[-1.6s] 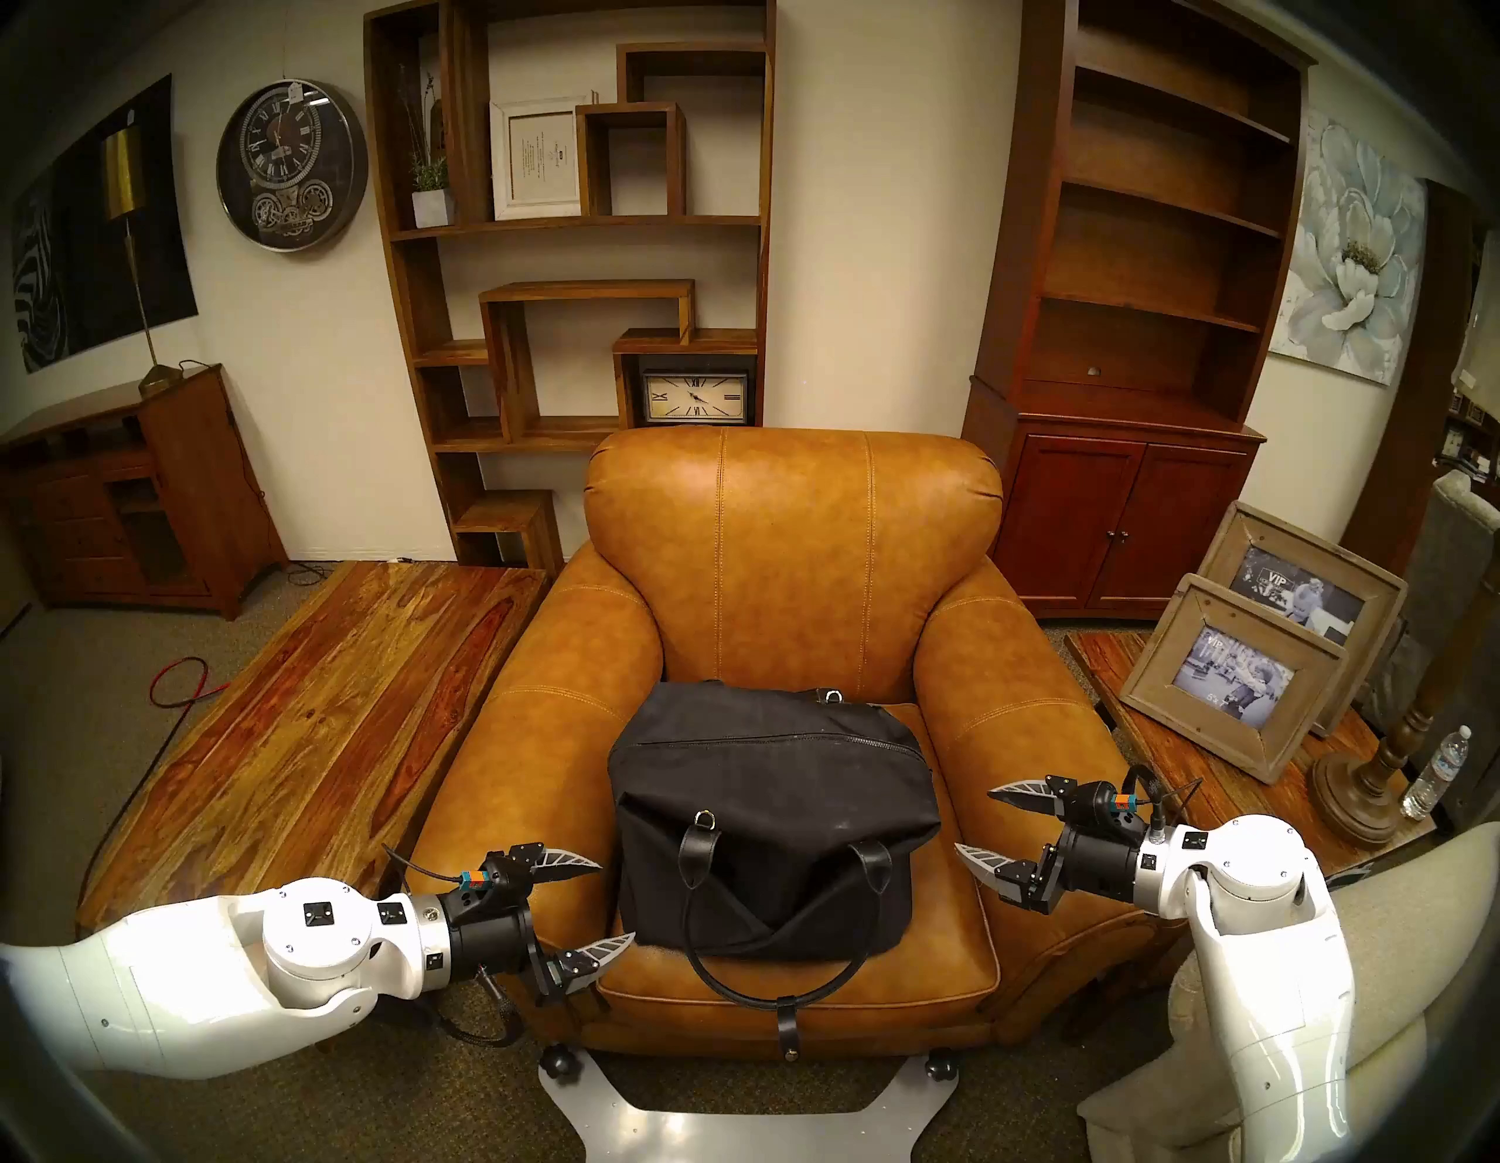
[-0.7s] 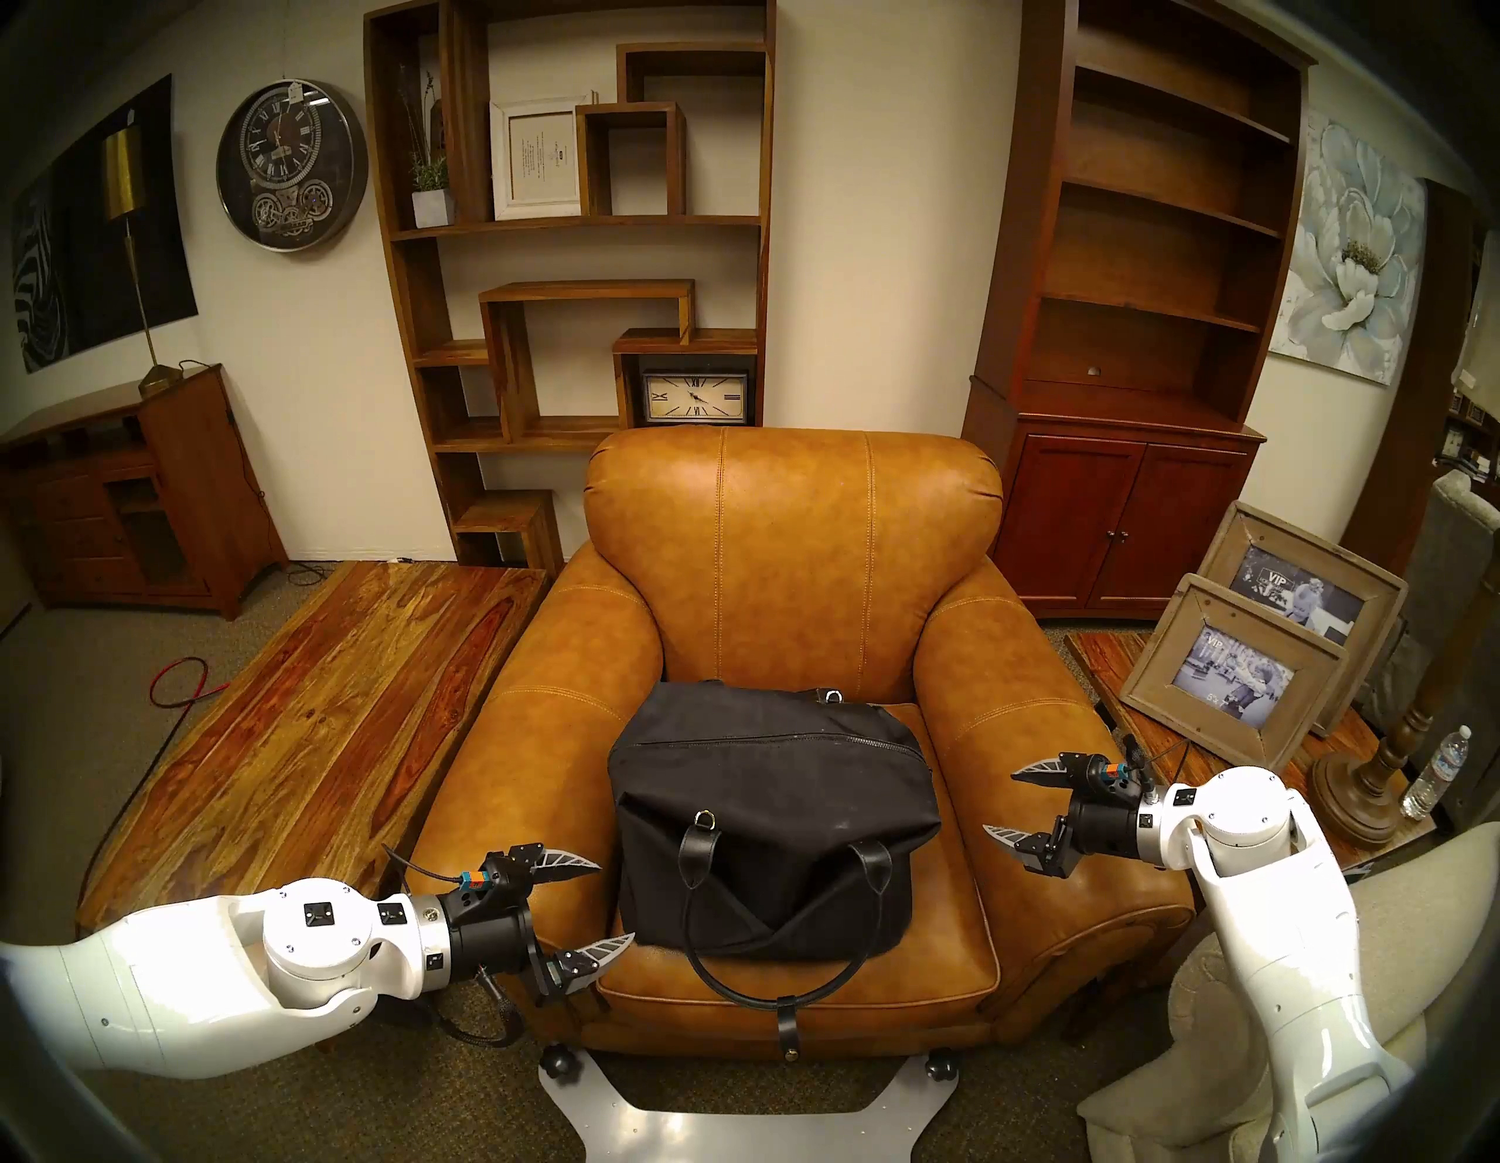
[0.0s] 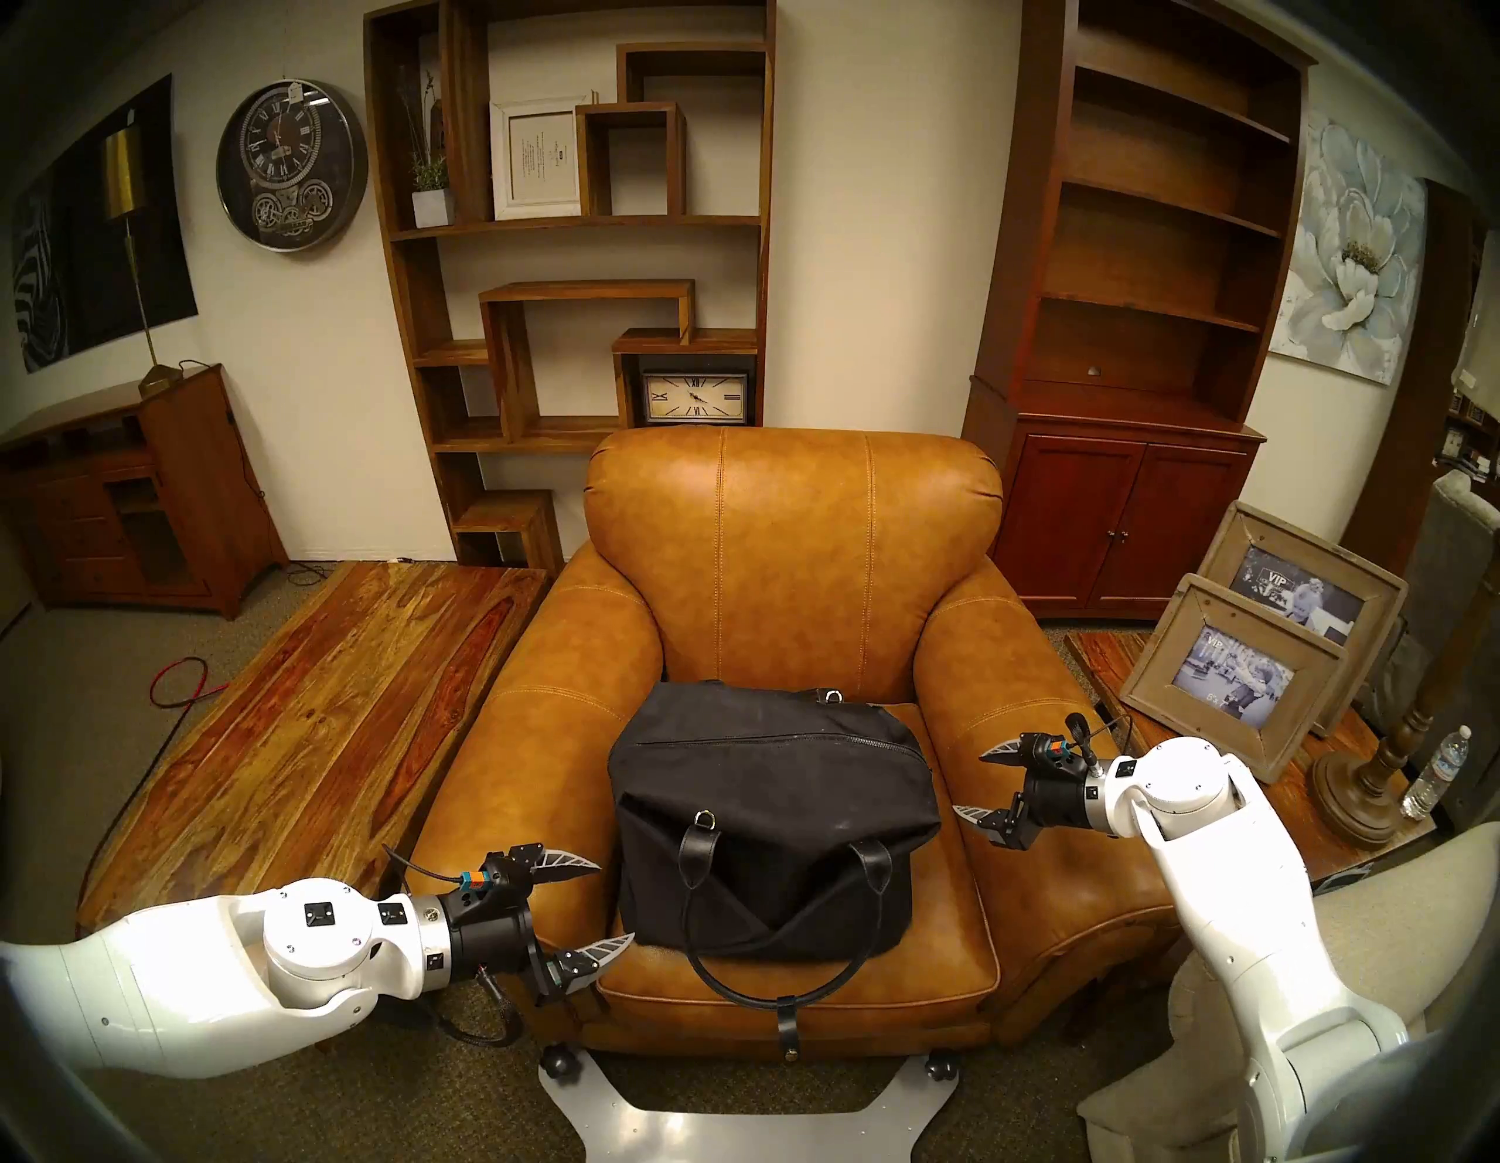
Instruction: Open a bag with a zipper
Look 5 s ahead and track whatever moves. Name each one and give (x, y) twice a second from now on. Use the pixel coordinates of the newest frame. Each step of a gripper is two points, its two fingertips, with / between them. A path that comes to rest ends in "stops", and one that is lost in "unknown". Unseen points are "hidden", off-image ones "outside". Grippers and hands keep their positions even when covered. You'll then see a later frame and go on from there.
robot's right gripper: (978, 758)/(953, 807) (967, 744)/(943, 791) (940, 741)/(921, 789) (933, 751)/(920, 798) (920, 776)/(919, 782) (919, 767)/(919, 769) (921, 767)/(921, 769) (919, 758)/(919, 759) (912, 741)/(912, 743) (922, 739)/(924, 761) (929, 737)/(931, 786)

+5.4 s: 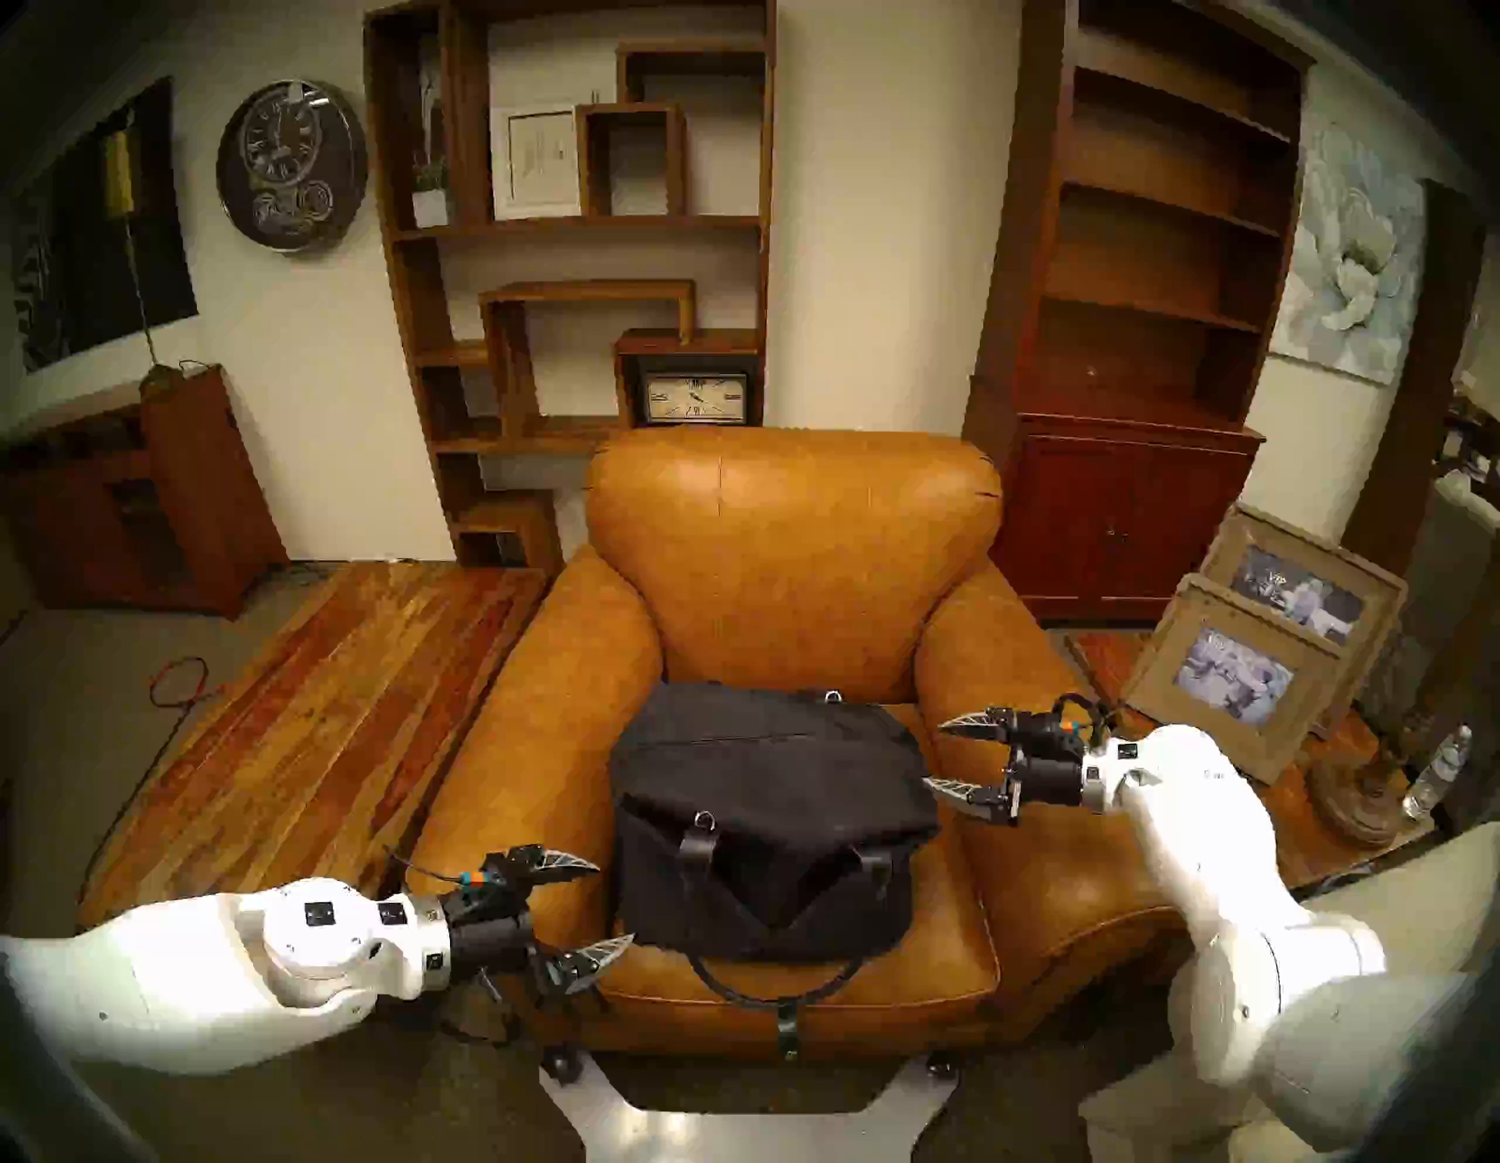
robot's right gripper: (937, 732)/(924, 782) (947, 738)/(930, 781) (958, 750)/(940, 781) (946, 760)/(927, 784) (935, 762)/(913, 784) (938, 752)/(917, 775) (940, 746)/(919, 772) (941, 745)/(920, 771) (930, 750)/(907, 771) (923, 761)/(901, 779) (924, 770)/(907, 784)

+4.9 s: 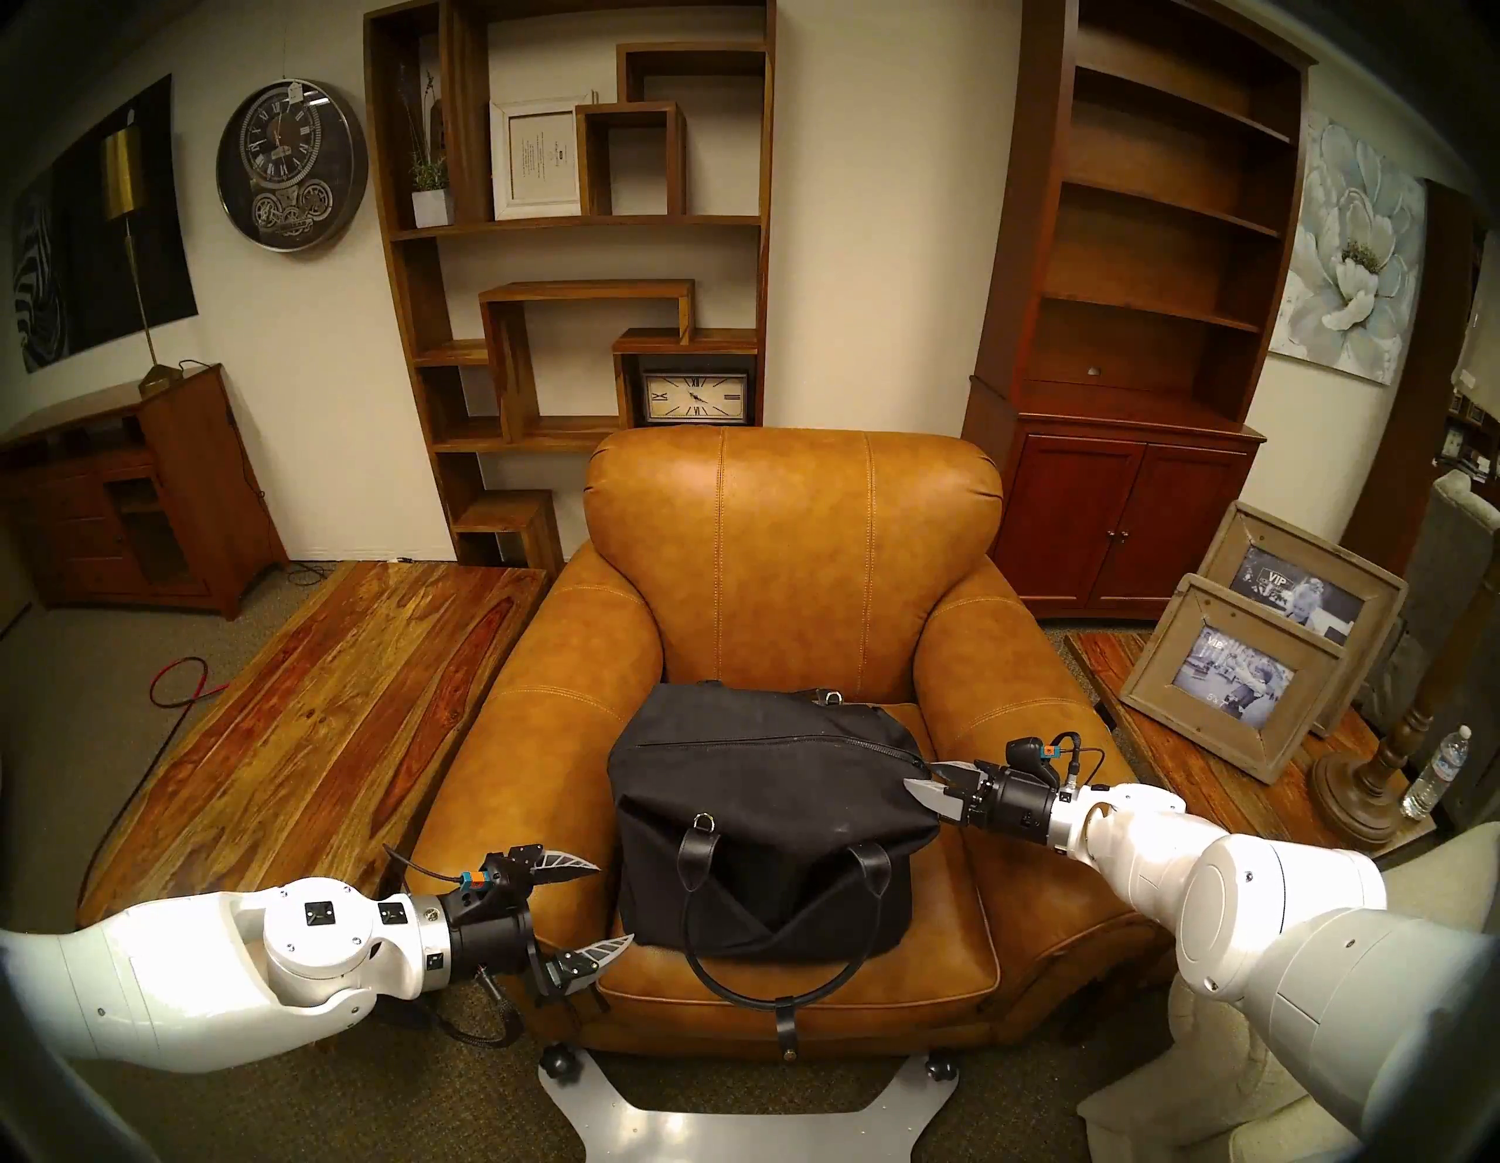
robot's right gripper: (924, 769)/(905, 784) (925, 773)/(910, 785) (921, 777)/(912, 784) (918, 779)/(914, 783) (920, 779)/(920, 780) (915, 773)/(915, 773) (888, 771)/(888, 772) (857, 767)/(857, 768) (834, 758)/(834, 759) (798, 764)/(798, 766) (762, 774)/(762, 776)

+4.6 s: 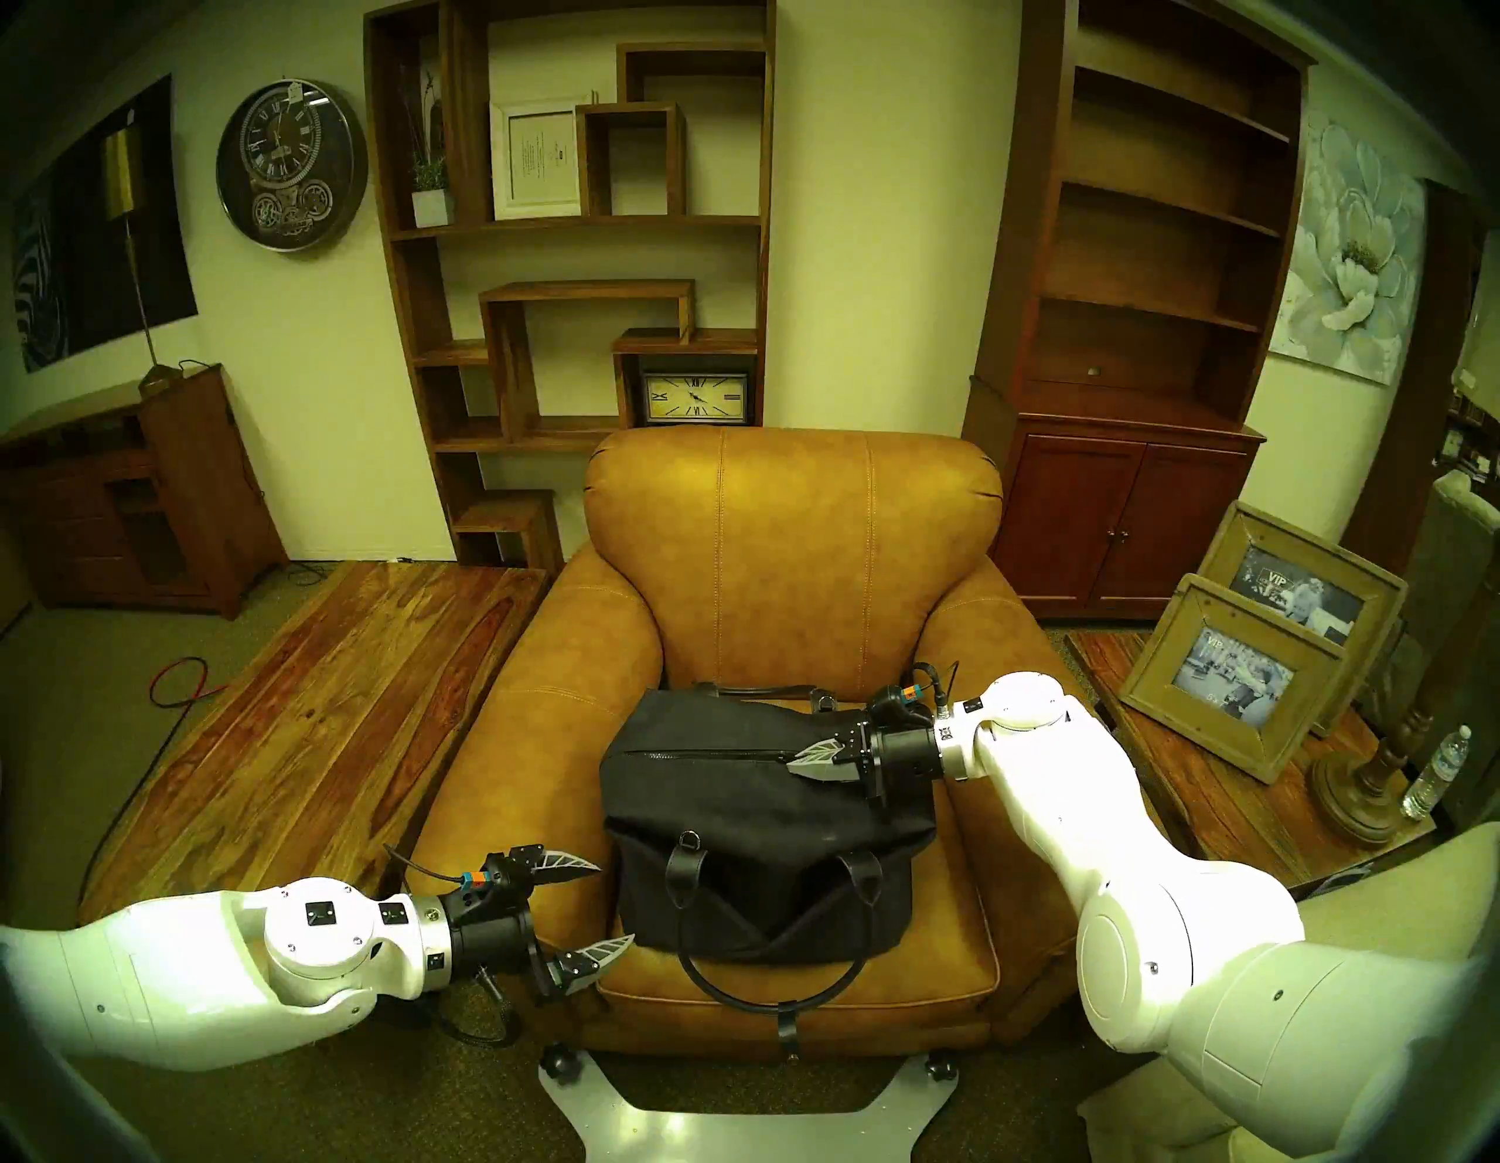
robot's left gripper: (602, 871)/(635, 937) (602, 871)/(635, 937) (602, 871)/(636, 937) (602, 871)/(635, 937) (602, 872)/(635, 937) (602, 872)/(635, 937) (602, 872)/(635, 937) (602, 872)/(635, 937) (612, 872)/(645, 939) (636, 915)/(664, 992) (618, 924)/(643, 1006)
robot's right gripper: (789, 767)/(789, 769) (755, 775)/(755, 777) (727, 780)/(726, 782) (706, 755)/(697, 795) (703, 726)/(685, 784) (809, 759)/(789, 817) (853, 815)/(832, 877) (845, 889)/(823, 959) (878, 928)/(850, 1005) (899, 944)/(862, 1027) (1011, 934)/(963, 1004)

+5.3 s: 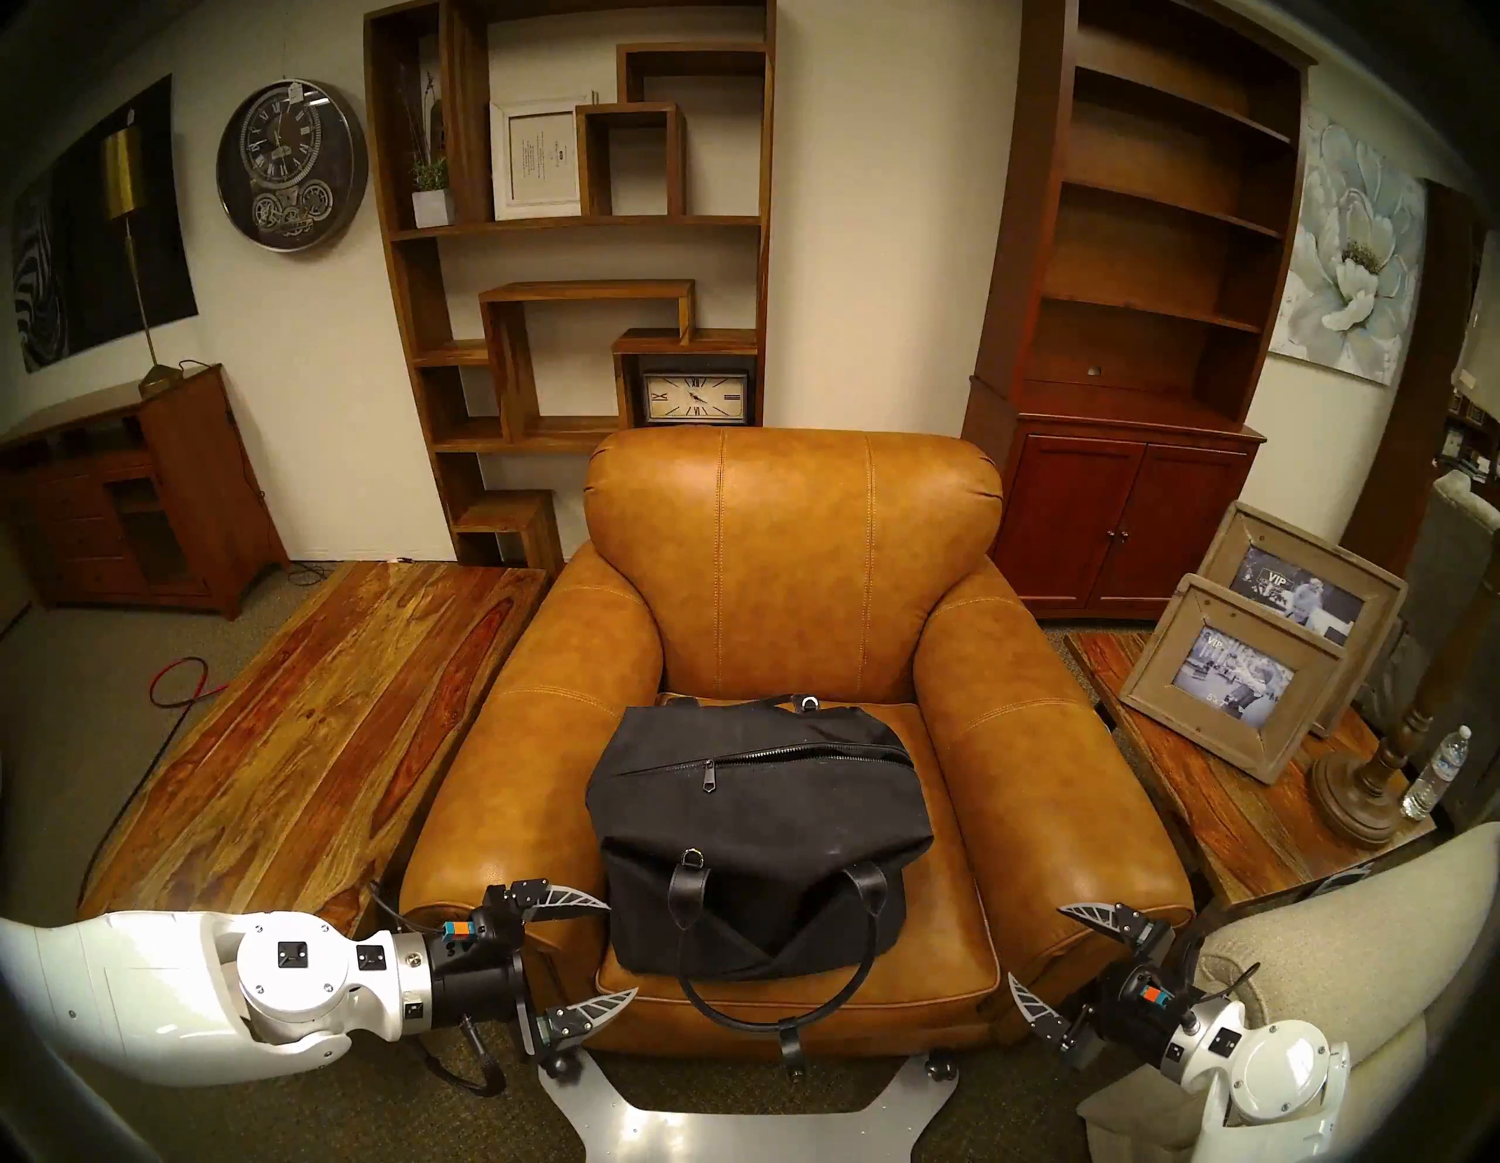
robot's left gripper: (614, 907)/(641, 987) (655, 846)/(689, 920) (685, 804)/(722, 871) (682, 774)/(722, 831) (692, 732)/(736, 786) (689, 739)/(731, 794) (678, 738)/(719, 790) (682, 744)/(721, 800) (690, 763)/(710, 793) stops
robot's right gripper: (1055, 907)/(1009, 972) (1028, 869)/(990, 933) (1008, 851)/(976, 915) (995, 833)/(964, 898) stops

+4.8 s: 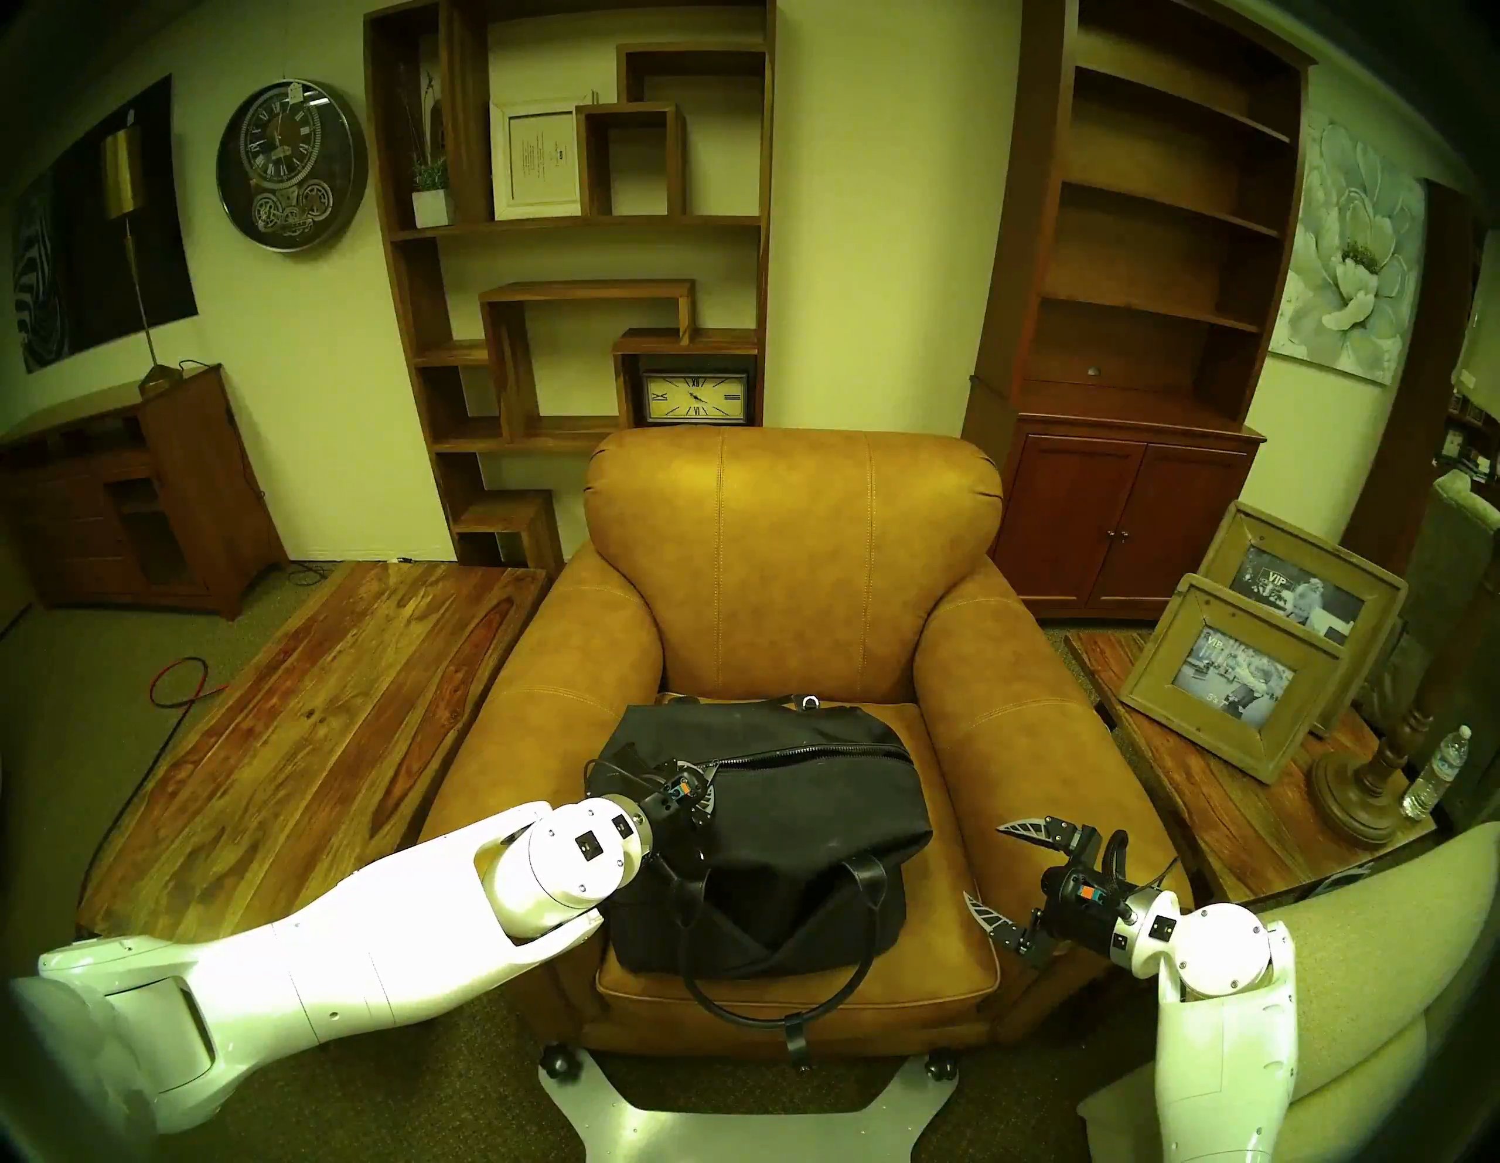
robot's left gripper: (700, 768)/(714, 790) (696, 763)/(703, 774) (692, 776)/(694, 780) (666, 776)/(668, 780) (647, 766)/(649, 769) (608, 764)/(609, 767) (562, 783)/(563, 785) (549, 790)/(550, 793) (556, 793)/(557, 795) (561, 809)/(562, 812) (567, 816)/(567, 819)
robot's right gripper: (995, 830)/(964, 893) (994, 832)/(963, 894) (992, 832)/(963, 895) (983, 839)/(955, 902) (976, 855)/(949, 918) (974, 857)/(947, 920) (974, 864)/(947, 927) stops

